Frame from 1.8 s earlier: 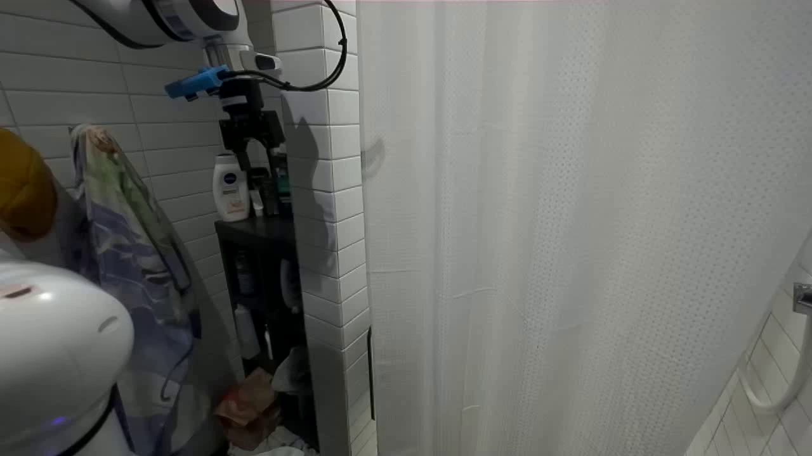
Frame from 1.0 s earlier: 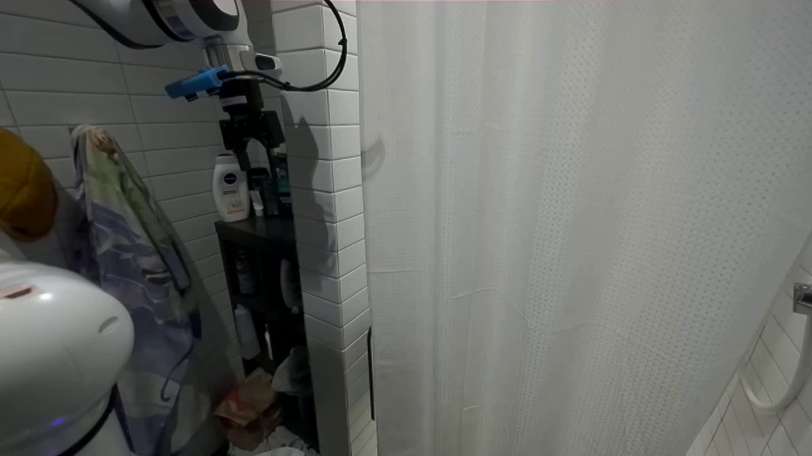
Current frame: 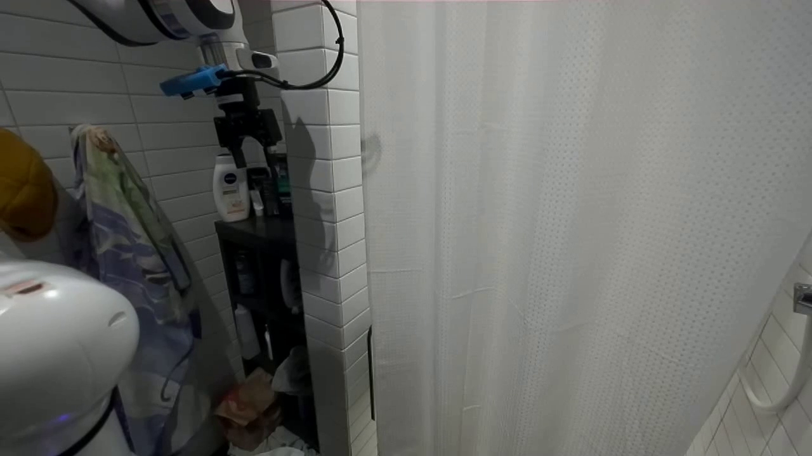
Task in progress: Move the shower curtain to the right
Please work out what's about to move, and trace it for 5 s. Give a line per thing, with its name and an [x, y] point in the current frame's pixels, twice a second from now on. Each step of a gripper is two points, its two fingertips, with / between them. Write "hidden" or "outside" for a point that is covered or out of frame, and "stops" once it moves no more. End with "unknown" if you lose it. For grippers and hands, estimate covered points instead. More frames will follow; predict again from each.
gripper: [273, 168]/[243, 169] [270, 176]/[239, 176] [281, 195]/[251, 196] [310, 221]/[287, 219] [316, 222]/[295, 220] [324, 206]/[304, 202] [343, 172]/[323, 175] [385, 162]/[367, 162] [431, 165]/[413, 157] [457, 162]/[438, 148] [467, 174]/[444, 155]

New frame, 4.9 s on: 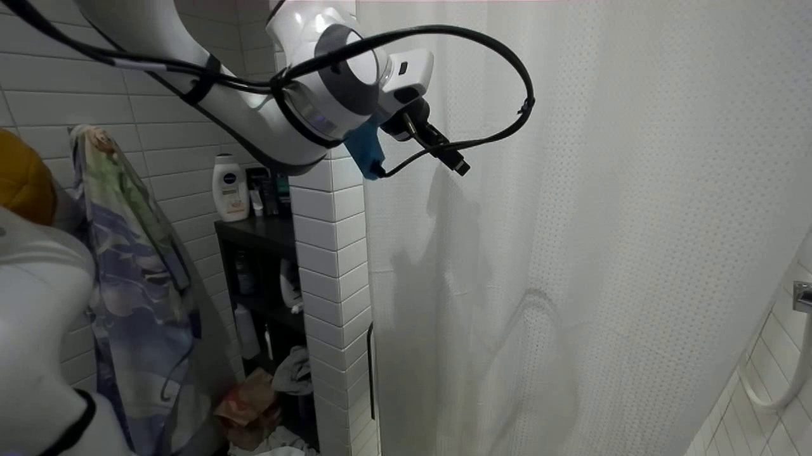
white shower curtain: [575, 220] [585, 220] [602, 221] [623, 222] [649, 225] [682, 229] [711, 231] [721, 231] [706, 231] [690, 231] [677, 229]
gripper: [465, 172]/[442, 153] [484, 169]/[467, 158] [522, 133]/[521, 133] [579, 136]/[578, 136] [673, 134]/[672, 134] [749, 132]/[748, 132] outside outside outside outside/[809, 108] [731, 106]/[703, 127]

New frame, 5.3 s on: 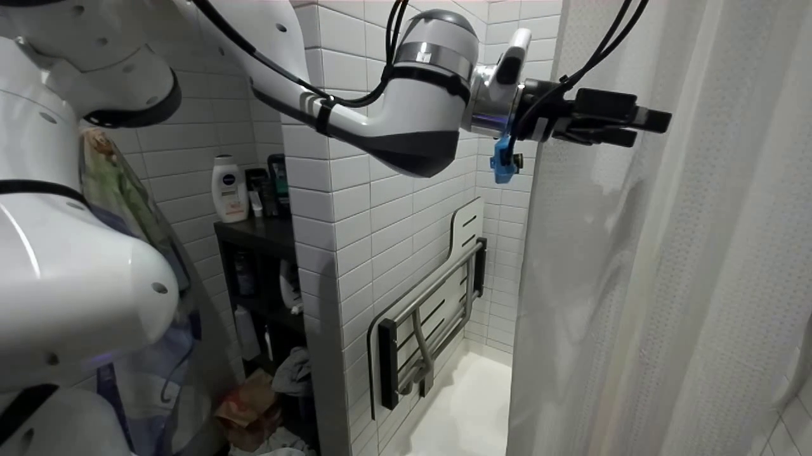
white shower curtain: [670, 228] [657, 224] [676, 228] [676, 231] [667, 230] [667, 228] [672, 229] [670, 229] [667, 228] [671, 229] [686, 238]
gripper: [663, 121]/[631, 138] [567, 141]/[539, 147] [497, 151]/[473, 152] [492, 141]/[482, 143] [519, 131]/[514, 133] [528, 117]/[508, 127] [497, 85]/[469, 103] [513, 68]/[486, 88] [575, 69]/[544, 90] [602, 74]/[572, 93] [639, 101]/[624, 109]

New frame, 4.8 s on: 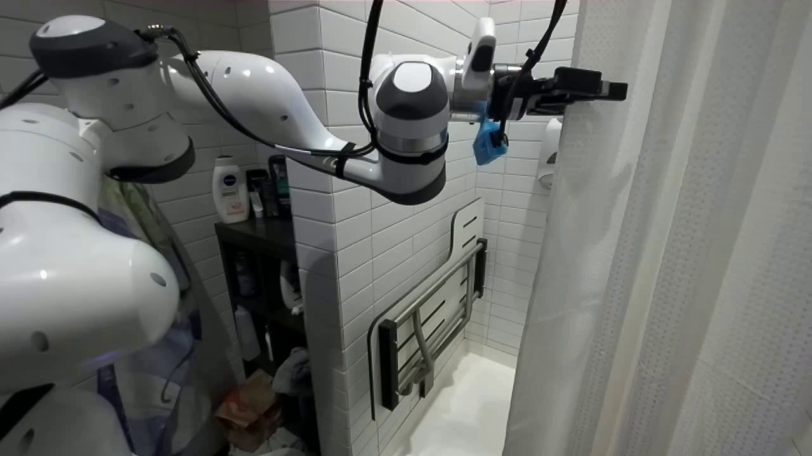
white shower curtain: [675, 231] [703, 250] [731, 269] [755, 283] [766, 285] [739, 263] [704, 245] [686, 238] [695, 240] stops
gripper: [621, 90]/[599, 103] [675, 108]/[672, 110] [796, 94]/[796, 95] outside outside outside [679, 110]/[658, 126] [551, 124]/[533, 132] [489, 141]/[469, 141] [441, 176]/[418, 168] [389, 222]/[366, 206]

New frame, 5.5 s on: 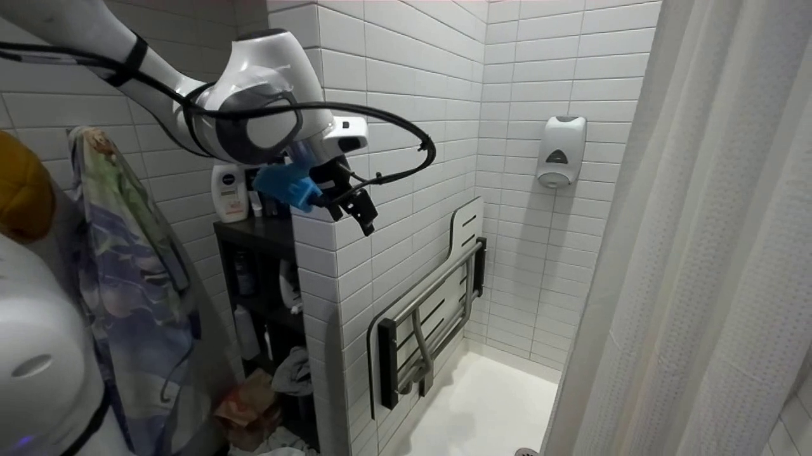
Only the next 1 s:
gripper: [369, 234]/[340, 221] [362, 207]/[327, 199] [352, 194]/[317, 188]

